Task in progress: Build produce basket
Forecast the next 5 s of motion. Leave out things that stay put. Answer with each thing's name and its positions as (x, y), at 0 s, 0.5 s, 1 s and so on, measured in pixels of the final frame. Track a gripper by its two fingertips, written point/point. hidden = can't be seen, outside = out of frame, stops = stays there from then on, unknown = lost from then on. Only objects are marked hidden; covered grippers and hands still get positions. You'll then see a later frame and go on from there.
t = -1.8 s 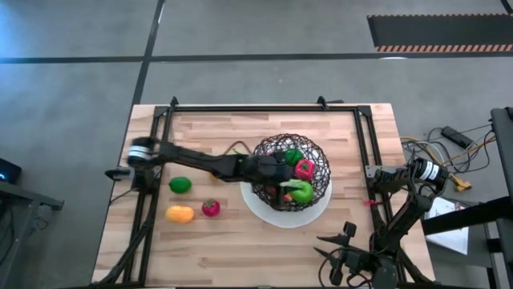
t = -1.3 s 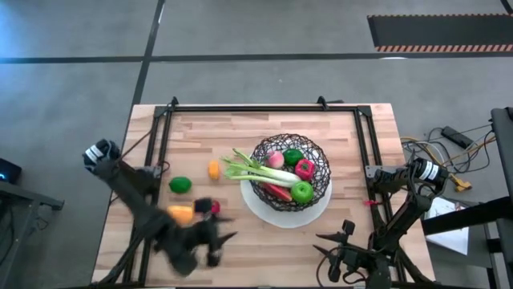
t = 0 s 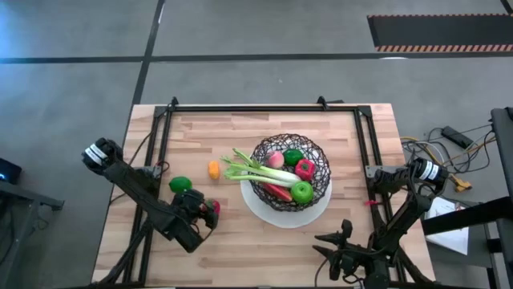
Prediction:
round magenta fruit: (211, 208) (212, 210) hidden hidden hidden (206, 234) (212, 230) (218, 225) (223, 221) stops
robot's left gripper: (207, 201)/(218, 207) (210, 205)/(221, 211) (220, 217)/(227, 225) (225, 231)/(227, 234) (207, 232)/(213, 242) (193, 228)/(204, 238) (206, 229)/(214, 239) (211, 223)/(219, 234) (219, 216)/(226, 229) (222, 209)/(230, 223) (223, 208)/(232, 226)
robot's right gripper: (313, 245)/(314, 238) (312, 246)/(314, 239) (316, 248)/(318, 241) (326, 252)/(328, 244) stops

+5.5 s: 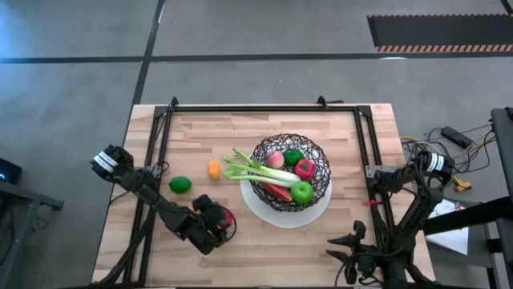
round magenta fruit: (223, 218) (254, 207) (286, 175) (294, 167) (291, 165) stops
yellow mango: hidden hidden (180, 214) (180, 214) (180, 214) (180, 214) (180, 214) (180, 214) hidden hidden (215, 221)
robot's left gripper: (225, 211)/(232, 225) (257, 207)/(262, 223) (288, 159)/(295, 170) (290, 158)/(298, 170) (290, 159)/(297, 172) (278, 154)/(286, 169) (248, 164)/(257, 180) (196, 211)/(208, 226) (174, 211)/(184, 224) (177, 213)/(185, 223) (205, 225)/(211, 236)

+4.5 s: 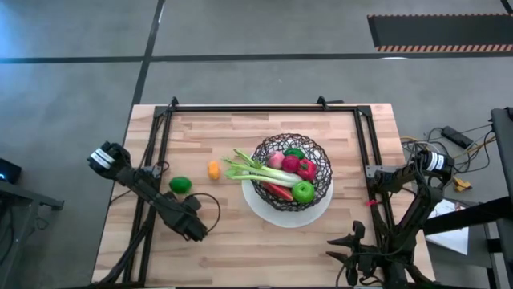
yellow mango: hidden (215, 221) (244, 187) (274, 154) (271, 156) (272, 153) (273, 148) (275, 146) stops
robot's left gripper: (177, 213)/(185, 223) (205, 225)/(211, 236) (268, 196)/(271, 209) (265, 153)/(271, 164) (262, 158)/(269, 169) (261, 147)/(270, 158) (261, 144)/(269, 154) (273, 139)/(278, 148) (233, 158)/(239, 167) (197, 180)/(204, 186) (178, 183)/(190, 192)

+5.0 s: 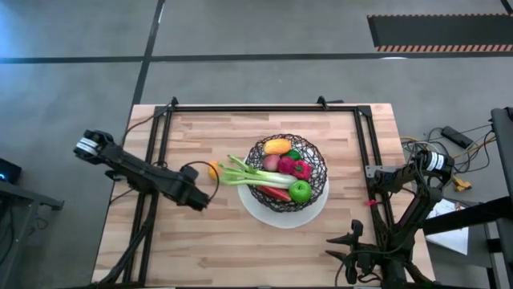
green lime: hidden hidden hidden (248, 237) (275, 246) (285, 246) (287, 246) (291, 240) (299, 213) (307, 182) (312, 171)
robot's left gripper: (178, 183)/(190, 192) (178, 180)/(188, 194) (189, 186)/(195, 197) (237, 224)/(240, 238) (281, 238)/(281, 254) (291, 241)/(290, 258) (293, 239)/(291, 255) (290, 233)/(286, 248) (284, 218)/(281, 237) (268, 224)/(271, 244) (268, 225)/(272, 245)
robot's right gripper: (327, 252)/(328, 244) (327, 252)/(328, 243) (326, 251)/(327, 242) (325, 252)/(326, 243) (312, 261)/(310, 249) (294, 264)/(286, 248) (289, 259)/(279, 246) (292, 251)/(287, 240) (312, 248)/(308, 236) (310, 180)/(314, 167) (308, 174)/(312, 163)

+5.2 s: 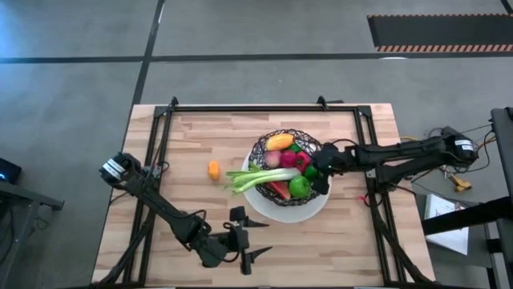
small orange fruit: (213, 169) (213, 169) (213, 169) (213, 169) (213, 169) (213, 171) (234, 199) (260, 233) (282, 251) (281, 249) (305, 254)
robot's left gripper: (268, 225)/(272, 245) (269, 224)/(272, 244) (240, 208)/(247, 225) (198, 177)/(212, 180) (212, 164)/(225, 166) (211, 170)/(220, 173) (208, 190)/(215, 194) (257, 238)/(258, 249) (284, 248)/(284, 257) (284, 245)/(284, 255) (287, 242)/(283, 258)
robot's right gripper: (308, 177)/(311, 163) (305, 175)/(309, 158) (312, 214)/(311, 195) (320, 235)/(320, 215) (319, 239)/(318, 219) (319, 239)/(318, 219) (320, 242)/(319, 222) (309, 267)/(304, 249) (293, 258)/(286, 247) (286, 253)/(280, 245) (305, 256)/(300, 249)

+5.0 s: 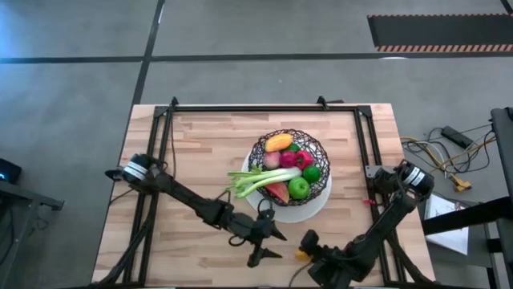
round magenta fruit: (288, 159) (288, 159) (291, 154) (294, 151) stops
small orange fruit: (305, 254) (291, 206) (287, 184) (287, 175) stops
celery bunch: (263, 179) (263, 179) (265, 168) (267, 159) stops
robot's left gripper: (287, 242)/(283, 258) (254, 213)/(259, 229) (252, 219)/(258, 233) (252, 219)/(258, 233) (252, 218)/(258, 232) (252, 209)/(260, 222) (261, 199)/(262, 200) (228, 163)/(228, 163) (207, 162)/(207, 162) (202, 165)/(202, 165) (202, 169)/(202, 169)
robot's right gripper: (305, 256)/(300, 249) (295, 216)/(294, 206) (287, 179)/(288, 171) (289, 181)/(289, 168) (305, 184)/(304, 169) (321, 220)/(314, 208) (322, 213)/(320, 209) (324, 190)/(324, 190) (331, 196)/(331, 196) (324, 179)/(324, 179) (324, 180)/(324, 180)

